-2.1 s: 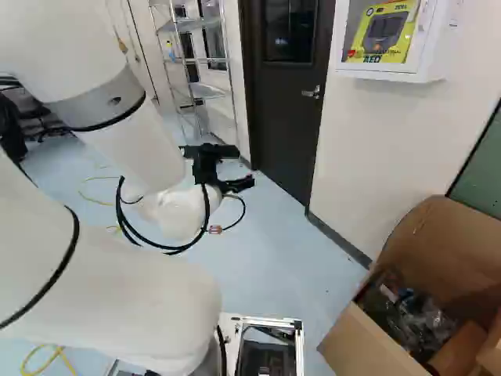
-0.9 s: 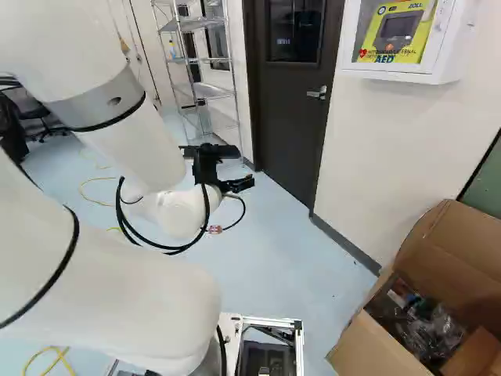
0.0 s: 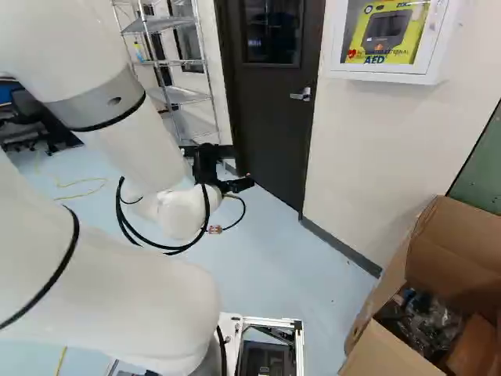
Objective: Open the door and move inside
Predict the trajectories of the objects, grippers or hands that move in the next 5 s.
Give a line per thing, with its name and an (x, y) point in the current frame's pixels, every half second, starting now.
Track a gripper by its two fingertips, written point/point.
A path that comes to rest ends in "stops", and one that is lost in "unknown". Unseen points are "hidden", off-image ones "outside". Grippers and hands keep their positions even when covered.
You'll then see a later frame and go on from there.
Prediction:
dark door with window and silver handle: (272, 92) (252, 93) (232, 95) (212, 98) (193, 102) (179, 106) (169, 109) (165, 112) (162, 115) (160, 117) (156, 119)

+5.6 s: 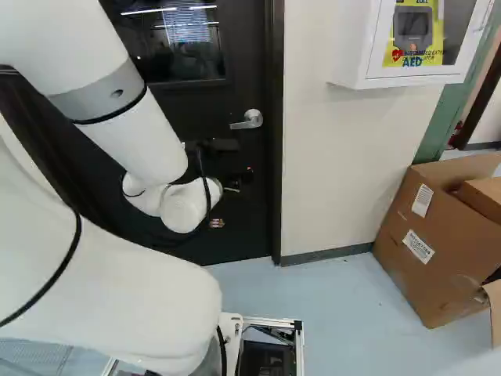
black robot gripper: (253, 172)/(254, 178) (253, 160)/(253, 166) (252, 148)/(253, 154) (251, 136)/(252, 141) (250, 122)/(251, 127) (249, 109)/(250, 114) (247, 104)/(248, 110) (247, 111)/(248, 117) (247, 119)/(248, 125) (248, 128)/(248, 133) (249, 136)/(250, 141)

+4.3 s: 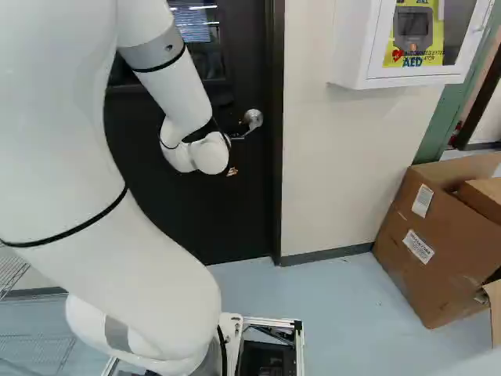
dark door with window and silver handle: (153, 121) (153, 121) (152, 120) (151, 119) (150, 118) (148, 117) (147, 116) stops
black robot gripper: (247, 125)/(248, 130) (248, 133)/(249, 139) (250, 140)/(250, 145) (250, 140)/(250, 144) (250, 138)/(250, 143) (250, 137)/(250, 142) (250, 136)/(250, 140) (248, 136)/(249, 140) (242, 138)/(243, 141) (237, 137)/(237, 141) (236, 137)/(236, 141)

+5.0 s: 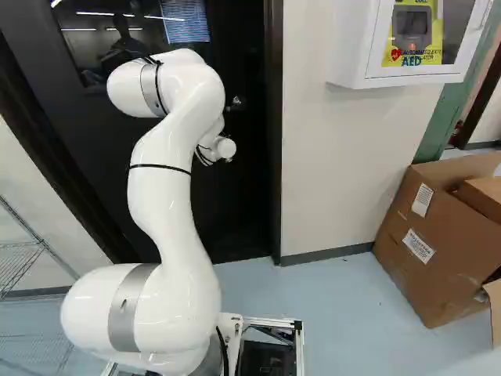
black robot gripper: (236, 137)/(236, 141) (233, 138)/(234, 142) (233, 139)/(234, 143) (236, 140)/(237, 145) (239, 142)/(240, 146) (243, 147)/(244, 151) (248, 154)/(248, 159) (252, 162)/(253, 167) (257, 171)/(257, 176) (259, 174)/(260, 180) (258, 175)/(259, 180)

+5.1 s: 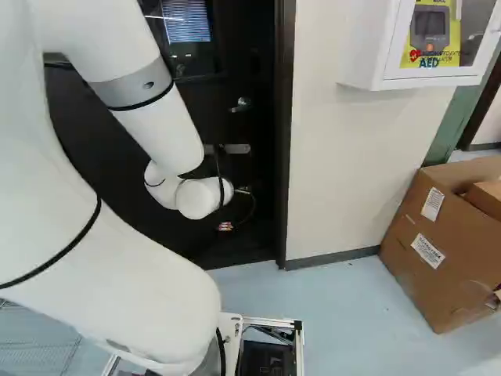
dark door with window and silver handle: (144, 117) (134, 126) (124, 135) (114, 146) (113, 153) stops
black robot gripper: (258, 175)/(259, 180) (258, 175)/(259, 180) (258, 175)/(259, 180) (258, 175)/(259, 180) (258, 175)/(259, 180) (255, 172)/(256, 178) (251, 169)/(252, 174) (243, 164)/(244, 169) (235, 160)/(235, 166) (225, 157)/(225, 163) (214, 154)/(215, 160)

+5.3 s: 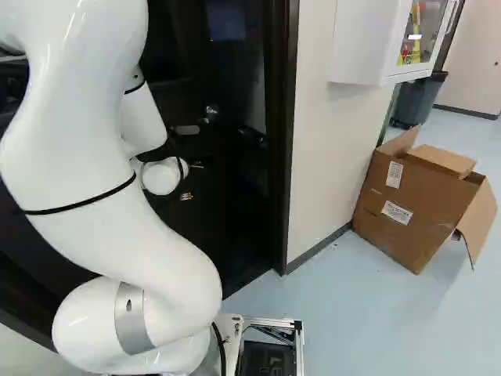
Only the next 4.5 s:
dark door with window and silver handle: (113, 153) (110, 152) (106, 151) (101, 149) (96, 148) (90, 147) (83, 147) (76, 147) (71, 147) (68, 147)
black robot gripper: (208, 153)/(209, 158) (199, 151)/(200, 156) (189, 150)/(190, 155) (179, 150)/(180, 154) (168, 150)/(169, 155) (154, 152)/(155, 157) (140, 154)/(140, 159) (131, 155)/(132, 160) (127, 155)/(128, 160) (124, 155)/(124, 160)

